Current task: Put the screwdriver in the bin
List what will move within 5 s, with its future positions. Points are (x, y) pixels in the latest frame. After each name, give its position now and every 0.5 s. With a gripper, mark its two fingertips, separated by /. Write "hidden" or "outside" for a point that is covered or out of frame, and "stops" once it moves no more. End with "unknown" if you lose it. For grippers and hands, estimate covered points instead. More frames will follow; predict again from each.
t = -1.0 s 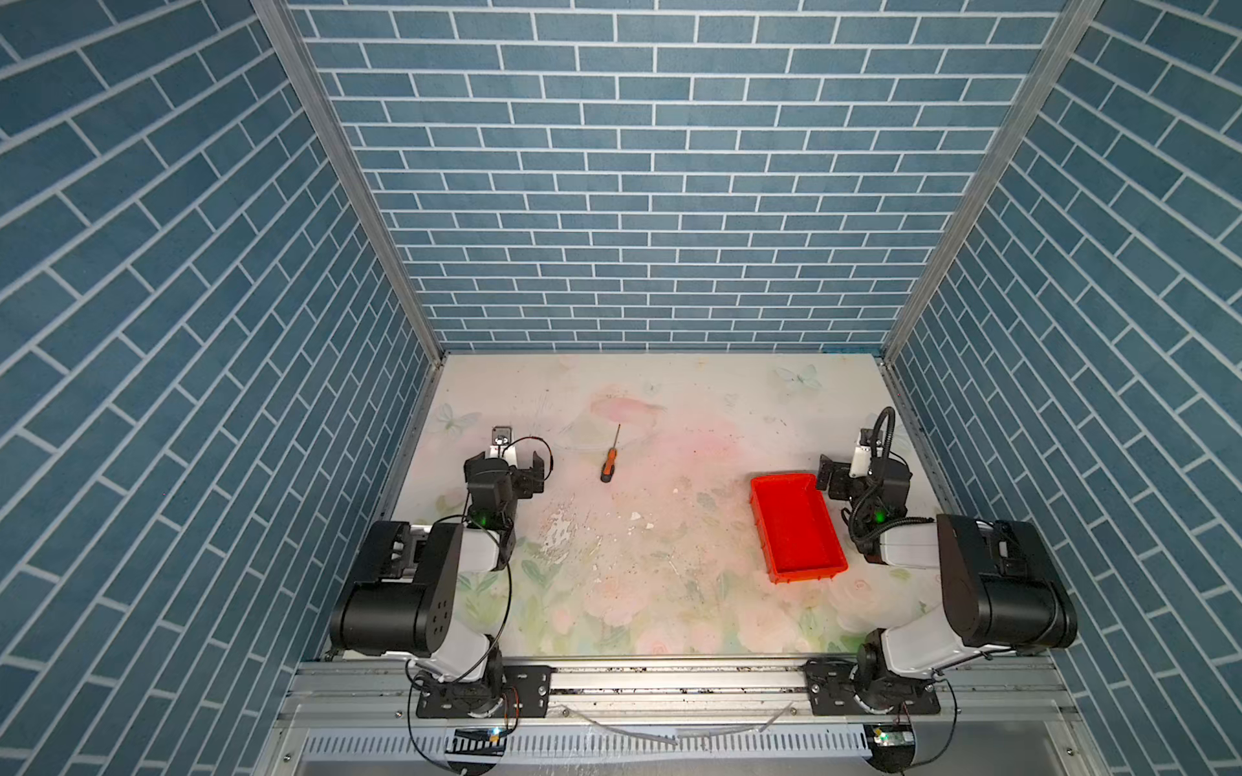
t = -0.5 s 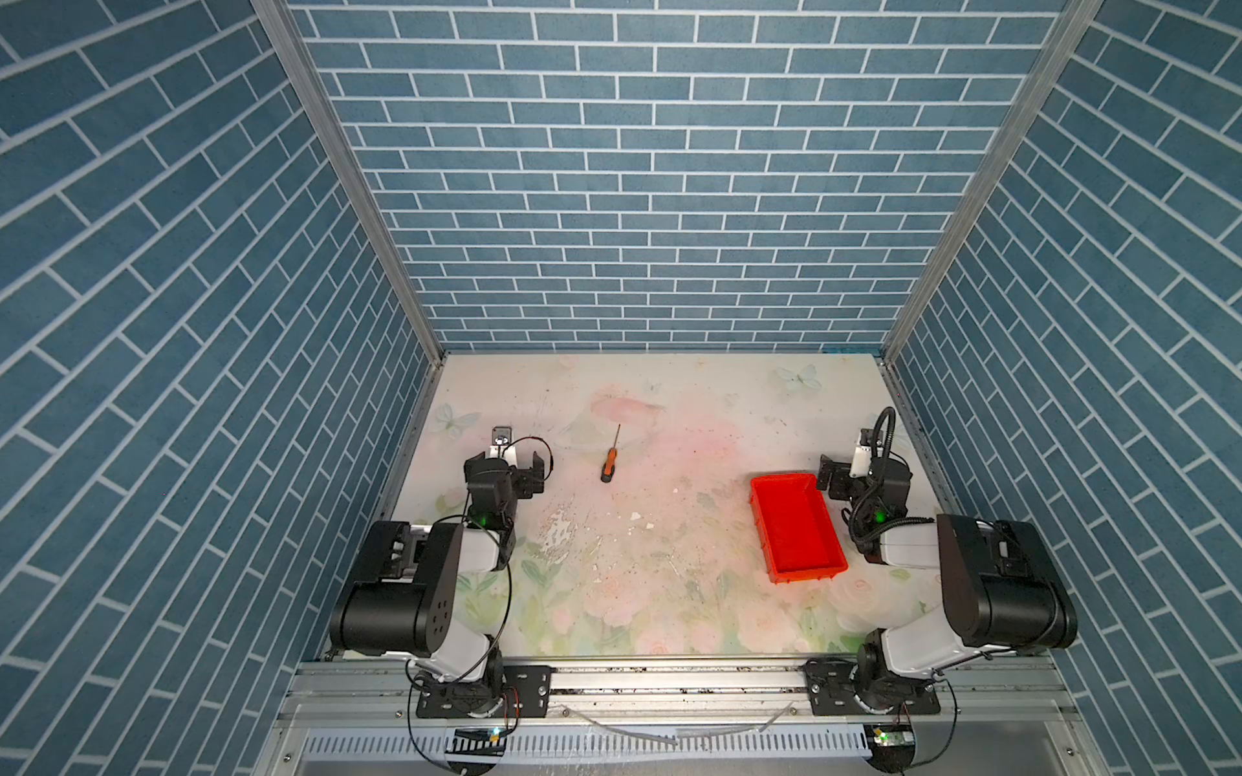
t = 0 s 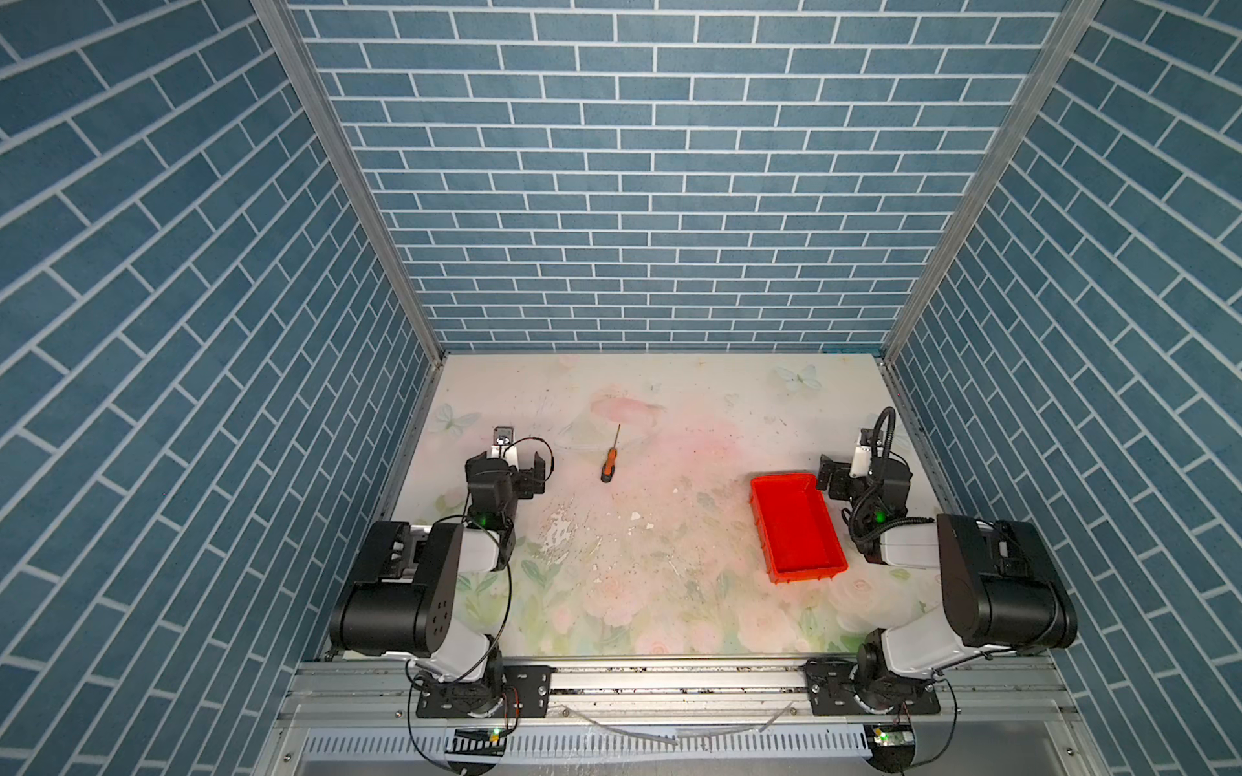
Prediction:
orange and black screwdriver: (611, 456) (611, 456) (611, 456) (611, 456) hidden hidden hidden (619, 425) (660, 404) (684, 411) (696, 417)
left gripper: (473, 460)/(540, 456) (473, 442)/(547, 438) (551, 444)/(616, 444) (585, 458)/(632, 459) (583, 469)/(622, 470) (591, 472)/(616, 473) (600, 473)/(613, 473) (607, 440)/(621, 440) (652, 427)/(662, 433) (677, 430)/(686, 437) (685, 432)/(696, 443)
right gripper: (823, 458)/(879, 460) (831, 446)/(895, 450) (776, 431)/(834, 429) (715, 459)/(758, 444) (693, 475)/(733, 458) (685, 479)/(725, 461) (683, 477)/(724, 460) (683, 442)/(718, 417) (689, 419)/(710, 404) (689, 418)/(704, 408) (694, 420)/(702, 412)

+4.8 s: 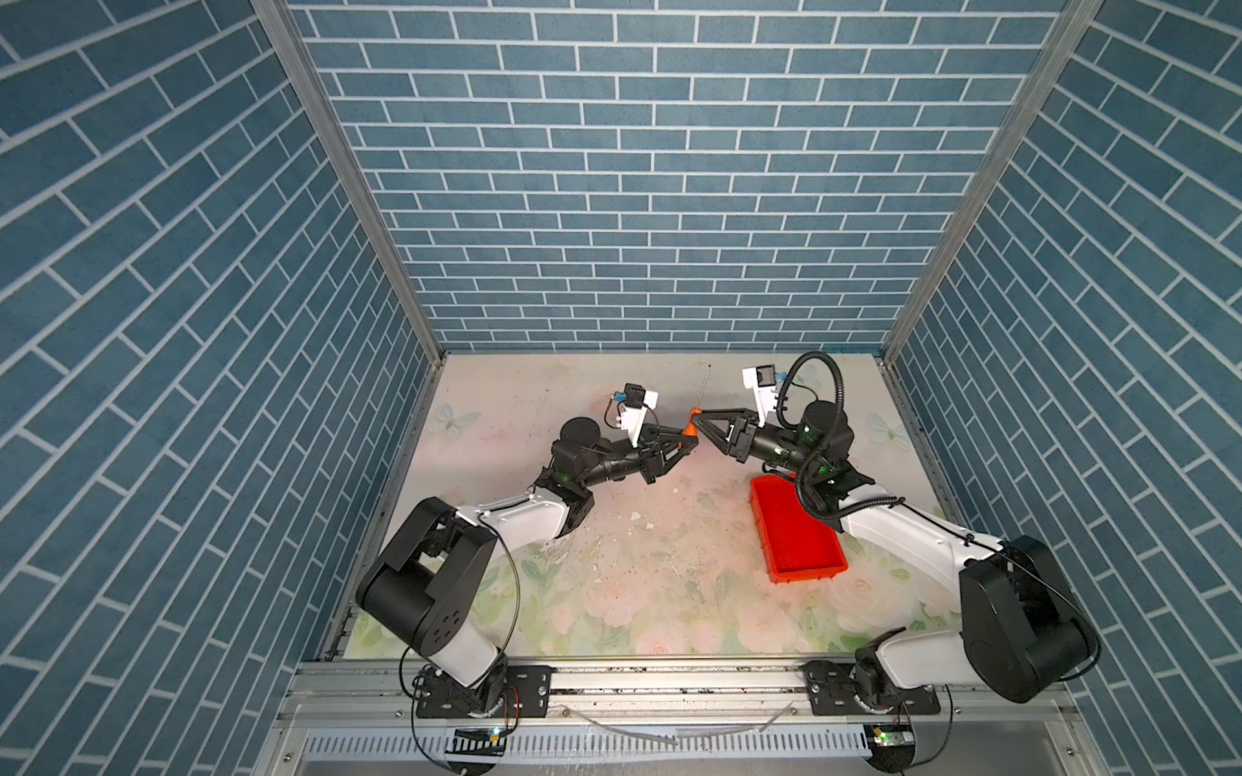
orange and black screwdriver: (695, 417) (700, 418) (704, 419) (745, 445) (791, 488) (788, 529) stops
left gripper: (685, 433)/(695, 440) (683, 429)/(699, 447) (682, 426)/(703, 453) (691, 452)/(714, 486) (704, 488)/(726, 529) (709, 498)/(727, 547) (708, 502)/(726, 553) (693, 489)/(716, 533) (597, 456)/(641, 484) (500, 463)/(563, 473) (477, 463)/(543, 463)
right gripper: (693, 419)/(701, 411) (697, 421)/(704, 413) (701, 422)/(707, 415) (739, 452)/(748, 447) (784, 495)/(797, 496) (782, 527)/(796, 529) (778, 532)/(794, 533) (778, 502)/(809, 504) (805, 453)/(858, 458) (817, 456)/(871, 460) (822, 458)/(876, 462)

